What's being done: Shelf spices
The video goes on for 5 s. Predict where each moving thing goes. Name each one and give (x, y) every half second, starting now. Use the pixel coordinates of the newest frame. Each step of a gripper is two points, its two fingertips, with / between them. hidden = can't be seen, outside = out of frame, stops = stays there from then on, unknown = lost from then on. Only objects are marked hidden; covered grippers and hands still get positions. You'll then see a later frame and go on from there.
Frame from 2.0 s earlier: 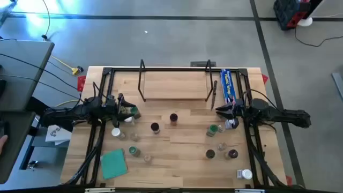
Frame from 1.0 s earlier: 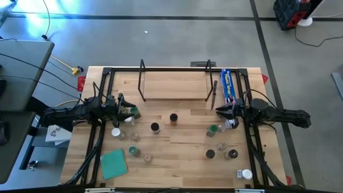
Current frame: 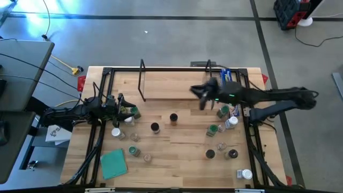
black-capped red spice jar: (174, 119) (174, 119) (174, 119) hidden hidden hidden (193, 70) stops
robot's right gripper: (188, 90)/(189, 88) (174, 115)/(174, 106) (174, 122)/(172, 113) (173, 124)/(171, 115) (176, 115)/(175, 108) (189, 77)/(190, 72) (193, 72)/(195, 67) (192, 72)/(194, 67) (191, 72)/(193, 66) (191, 67)/(193, 60) (167, 96)/(164, 87)

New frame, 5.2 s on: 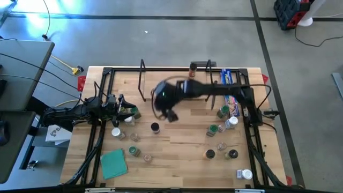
black-capped purple-label spice jar: (155, 128) (155, 128) (155, 128) (155, 128) (170, 109) (184, 90) (191, 81) (192, 80) (193, 79) stops
robot's right gripper: (159, 117)/(155, 108) (154, 131)/(150, 121) (154, 132)/(150, 122) (155, 134)/(150, 124) (159, 123)/(157, 116) (183, 86)/(186, 81) (190, 79)/(194, 73) (189, 75)/(194, 68) (193, 78)/(196, 73) (194, 80)/(195, 79) (190, 81)/(190, 80)

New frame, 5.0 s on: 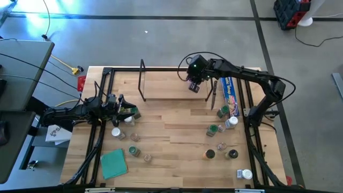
robot's left gripper: (136, 107)/(135, 114) (136, 107)/(135, 114) (136, 107)/(134, 113) (135, 101)/(135, 107) stops
robot's right gripper: (190, 81)/(190, 80) (159, 123)/(159, 122) (176, 126)/(175, 119) (215, 132)/(218, 124) (231, 153)/(237, 146) (230, 131)/(235, 124) (228, 151)/(232, 143) (231, 160)/(236, 149) (231, 159)/(235, 147) (229, 157)/(233, 151) (209, 131)/(213, 126)

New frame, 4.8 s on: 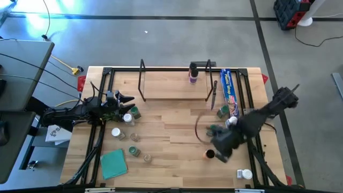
robot's right gripper: (223, 153)/(227, 147) (197, 105)/(201, 99) (195, 90)/(198, 84) (194, 86)/(198, 80) (194, 86)/(198, 80) (194, 85)/(199, 78) (197, 98)/(199, 92) (197, 92)/(198, 89) (197, 90)/(198, 87) stops

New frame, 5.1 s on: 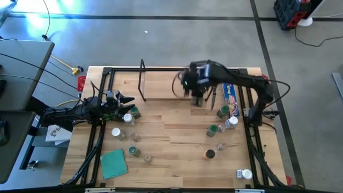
robot's left gripper: (134, 99)/(135, 105) (134, 97)/(134, 102) (130, 90)/(131, 96) (129, 83)/(133, 88) (128, 82)/(132, 87) (134, 90)/(137, 95) (138, 91)/(140, 97) (138, 92)/(141, 98) (138, 92)/(141, 98) (139, 93)/(141, 99) (145, 101)/(145, 108)
robot's right gripper: (195, 95)/(195, 92) (183, 120)/(184, 116) (186, 113)/(187, 109) (195, 97)/(197, 94) (196, 97)/(198, 93) (199, 104)/(201, 100) (206, 145)/(206, 140) (212, 165)/(210, 153) (210, 162)/(208, 150) (209, 157)/(207, 145) (204, 151)/(203, 144)

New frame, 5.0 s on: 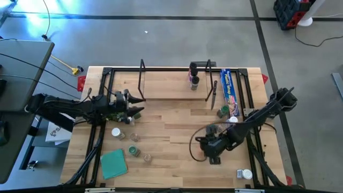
robot's left gripper: (145, 101)/(145, 108) (159, 107)/(159, 114) (162, 110)/(162, 117) (162, 110)/(163, 116) (162, 110)/(163, 116) (162, 110)/(163, 116) (162, 110)/(163, 116) (162, 110)/(163, 116) (162, 109)/(163, 115) (145, 106)/(145, 113) (133, 128)/(133, 134)
robot's right gripper: (204, 151)/(203, 144) (192, 114)/(195, 107) (193, 95)/(196, 90) (194, 91)/(198, 87) (192, 90)/(198, 84) (190, 94)/(194, 88) (190, 95)/(192, 93) (193, 94)/(194, 92) (188, 104)/(189, 101) (178, 116)/(178, 113) (172, 124)/(172, 121)

